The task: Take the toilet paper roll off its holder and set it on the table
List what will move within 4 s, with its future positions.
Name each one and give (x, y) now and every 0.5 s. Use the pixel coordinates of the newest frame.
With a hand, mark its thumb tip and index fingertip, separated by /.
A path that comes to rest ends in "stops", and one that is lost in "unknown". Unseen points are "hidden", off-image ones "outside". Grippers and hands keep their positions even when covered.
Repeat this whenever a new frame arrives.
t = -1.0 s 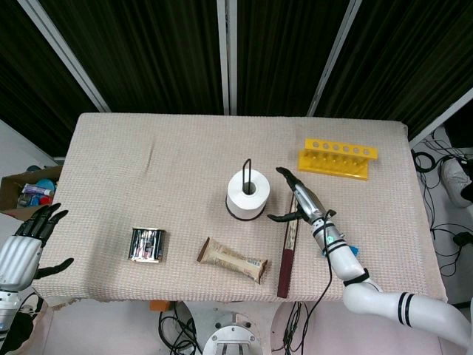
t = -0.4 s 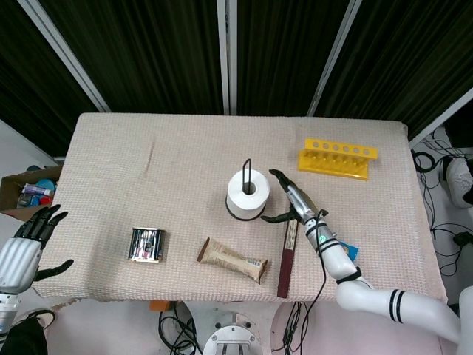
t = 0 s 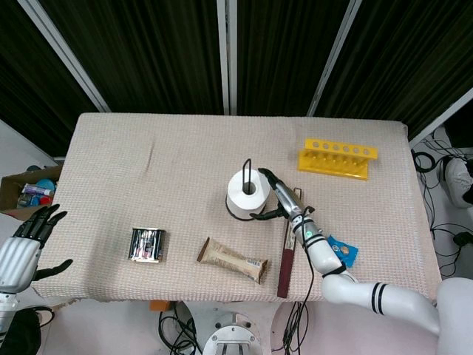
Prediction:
white toilet paper roll: (248, 194) (244, 192) (245, 189) (242, 165) (271, 164) (285, 213) (268, 222) stops
right robot hand: (251, 214)/(259, 169) (242, 209)/(252, 166) (243, 203)/(251, 166) (242, 186)/(255, 138) (274, 195)/(290, 134) (287, 235)/(290, 186) (272, 243)/(273, 196) (298, 245)/(303, 194) (336, 247)/(346, 195)

